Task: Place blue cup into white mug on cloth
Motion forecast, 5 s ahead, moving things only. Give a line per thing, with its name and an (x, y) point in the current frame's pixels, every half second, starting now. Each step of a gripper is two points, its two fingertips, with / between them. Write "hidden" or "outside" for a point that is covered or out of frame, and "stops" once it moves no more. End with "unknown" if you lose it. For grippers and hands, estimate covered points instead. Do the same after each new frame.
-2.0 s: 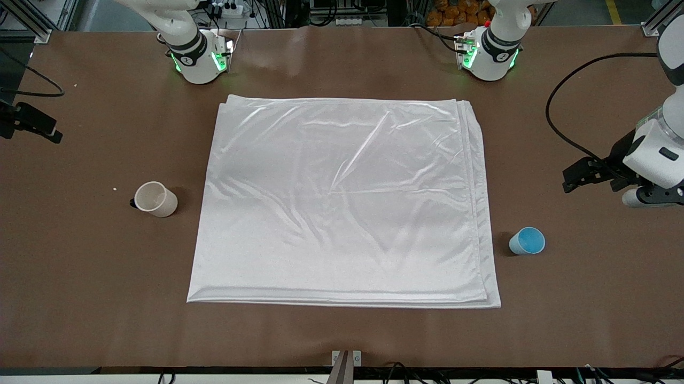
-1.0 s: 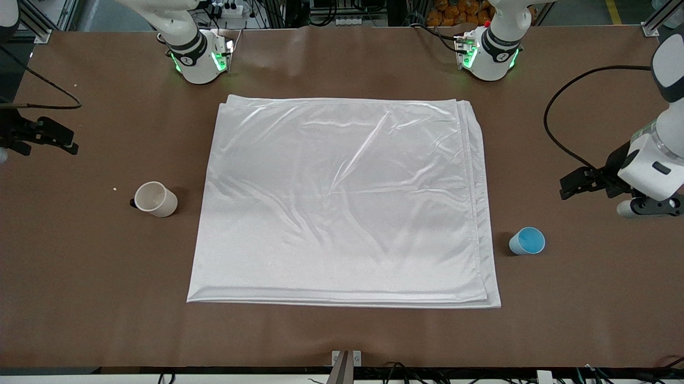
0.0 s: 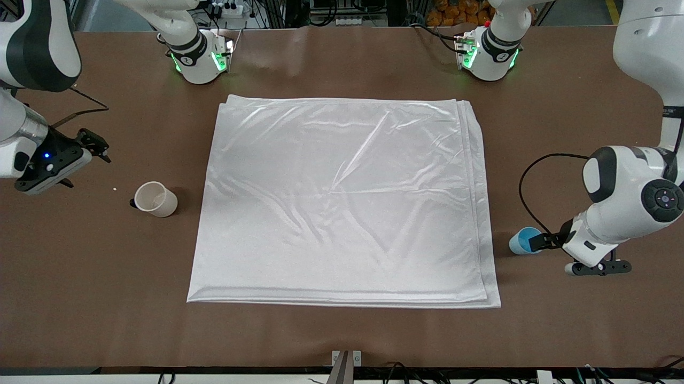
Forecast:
white mug: (155, 199) (155, 199) (155, 199) (155, 199) (155, 199) (155, 199) (155, 199) (155, 199) (155, 199) (157, 197) (169, 203)
blue cup: (527, 241) (527, 241) (527, 241) (527, 241) (527, 241) (528, 240) (533, 240) (537, 237) (541, 223) (543, 217) (542, 217)
robot's left gripper: (533, 249)/(565, 246) (528, 244)/(559, 242) (527, 241)/(556, 238) (524, 239)/(552, 237) (525, 240)/(541, 238) (534, 241)/(535, 241) (544, 244)/(545, 244) (545, 244)/(547, 244) (555, 228)/(557, 228) stops
robot's right gripper: (72, 183)/(106, 160) (90, 194)/(113, 165) (102, 209)/(112, 179) (107, 220)/(109, 191) (116, 217)/(117, 190) (123, 216)/(123, 190) (131, 213)/(131, 188) (136, 211)/(136, 188) (137, 208)/(138, 193) (137, 204)/(137, 199) (143, 211)/(144, 205)

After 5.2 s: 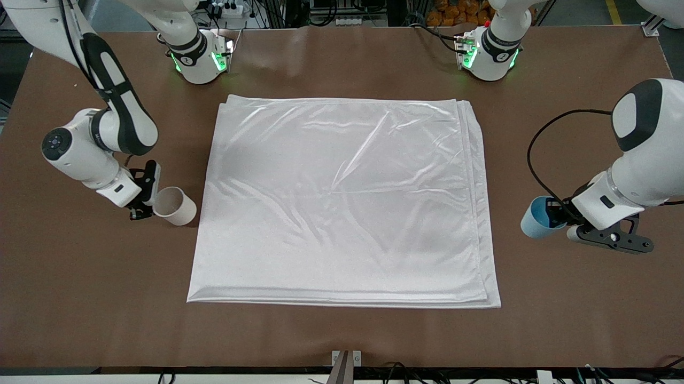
white mug: (173, 206) (216, 199) (259, 193) (292, 189) (320, 188) (325, 193) stops
blue cup: (542, 217) (524, 213) (506, 209) (473, 202) (431, 191) (434, 196) (433, 195) (403, 183) (349, 167) (330, 176) (326, 187)
robot's left gripper: (552, 224)/(554, 225) (551, 224)/(553, 225) (532, 222)/(533, 222) (469, 203)/(471, 204) (439, 199)/(441, 199) (443, 204)/(445, 204) (443, 203)/(444, 204) (410, 187)/(412, 187) (360, 173)/(362, 173) (340, 177)/(342, 177) (335, 185)/(337, 185)
robot's right gripper: (155, 213)/(156, 208) (196, 213)/(196, 207) (239, 201)/(239, 196) (275, 188)/(276, 183) (298, 190)/(299, 185) (305, 197)/(305, 192) (305, 203)/(305, 189) (296, 210)/(298, 184) (242, 203)/(251, 173) (162, 175)/(184, 144) (108, 167)/(140, 137)

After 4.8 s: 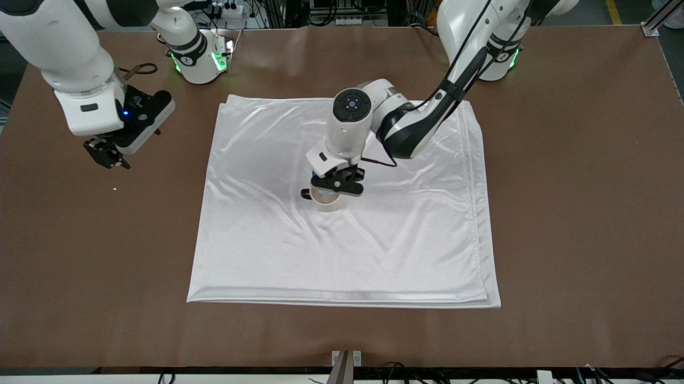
robot's left gripper: (336, 183)/(337, 183) (336, 187)/(337, 188) (333, 185)/(334, 185) (333, 186)/(339, 187) (327, 193)/(355, 198) (391, 205)/(429, 210) (459, 205)/(501, 204) (516, 198)/(559, 192) (525, 194)/(567, 187) (531, 193)/(571, 185) (537, 193)/(577, 184)
robot's right gripper: (126, 165)/(154, 134) (88, 173)/(122, 143) (59, 175)/(98, 148) (45, 174)/(91, 154) (45, 156)/(92, 152) (36, 151)/(81, 155) (27, 138)/(71, 144) (30, 133)/(73, 139) (24, 134)/(67, 141) (26, 143)/(69, 150) (30, 143)/(72, 150)

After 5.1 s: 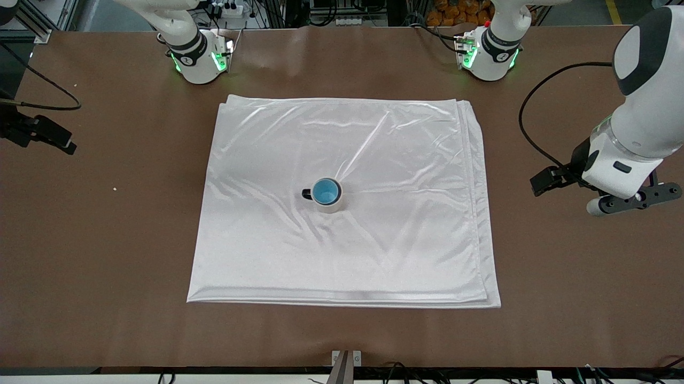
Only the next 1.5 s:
robot's left gripper: (536, 193)/(576, 183) (540, 190)/(583, 187) (559, 183)/(603, 179) (564, 179)/(610, 178)

